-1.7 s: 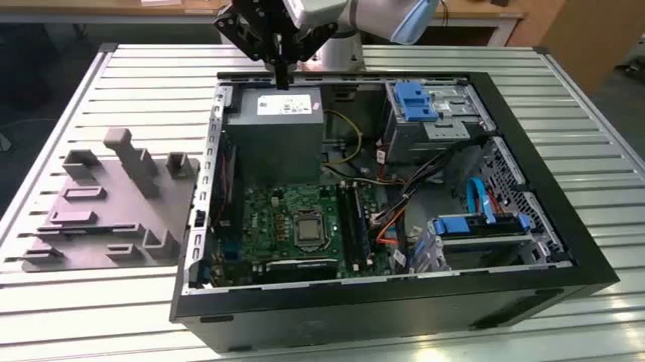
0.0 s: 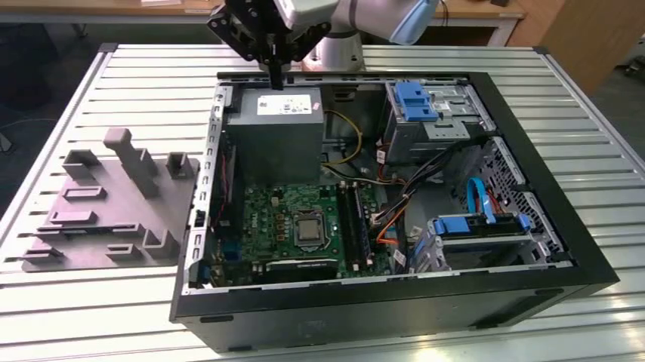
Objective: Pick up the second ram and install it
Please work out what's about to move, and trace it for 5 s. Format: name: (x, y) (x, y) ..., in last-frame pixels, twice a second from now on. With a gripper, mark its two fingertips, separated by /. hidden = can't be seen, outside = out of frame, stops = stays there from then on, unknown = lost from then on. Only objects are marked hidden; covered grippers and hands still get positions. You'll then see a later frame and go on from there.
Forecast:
gripper: (278, 92)/(278, 92) (265, 93)/(265, 93) (245, 94)/(245, 94) (229, 96)/(229, 96) (215, 97)/(215, 97) (202, 98)/(201, 98) (188, 99)/(188, 99) (173, 101)/(173, 101) (158, 102)/(158, 102) (142, 103)/(142, 103) (126, 104)/(126, 104)

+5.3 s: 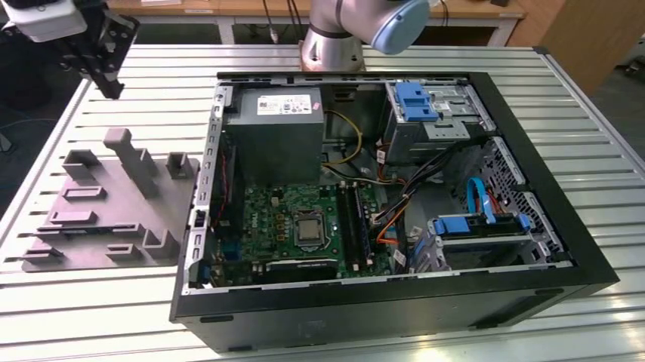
gripper: (116, 105)/(116, 105) (103, 106)/(103, 106) (92, 108)/(92, 108) (79, 109)/(79, 109) (69, 111)/(69, 111) (67, 111)/(67, 111) (67, 114)/(66, 114) (65, 119)/(65, 119) (61, 127)/(61, 127) (58, 138)/(58, 138) (57, 145)/(57, 145)

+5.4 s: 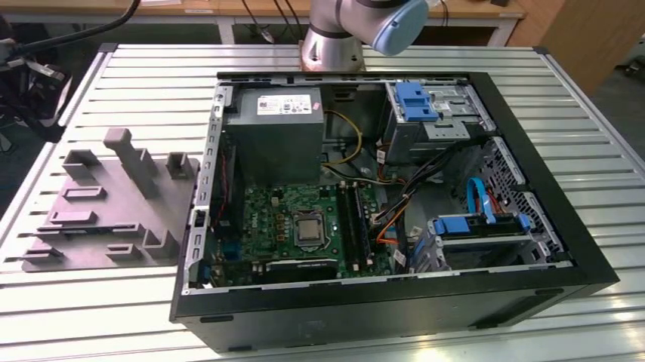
gripper: (58, 150)/(58, 150) (59, 155)/(59, 155) (61, 160)/(60, 160) (62, 166)/(61, 166) (61, 172)/(61, 172) (61, 177)/(60, 177) stops

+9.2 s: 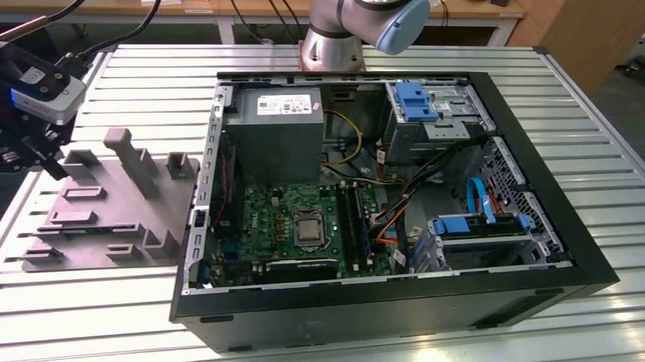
gripper: (63, 187)/(62, 187) (63, 188)/(63, 188) (63, 189)/(63, 190) (63, 191)/(63, 191) (64, 192)/(64, 192) (64, 193)/(64, 193) (64, 194)/(64, 194) (65, 196)/(65, 196) (66, 197)/(66, 197) stops

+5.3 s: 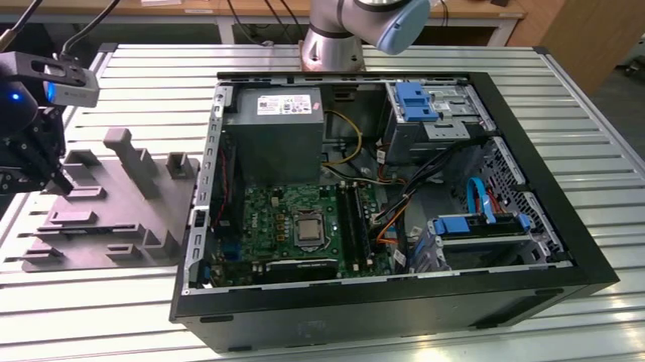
gripper: (67, 204)/(66, 204) (67, 211)/(67, 211) (67, 218)/(67, 219) (68, 220)/(68, 220) (70, 220)/(70, 220) (73, 223)/(73, 224) (75, 224)/(75, 224) (78, 225)/(78, 225) (80, 227)/(80, 227) stops

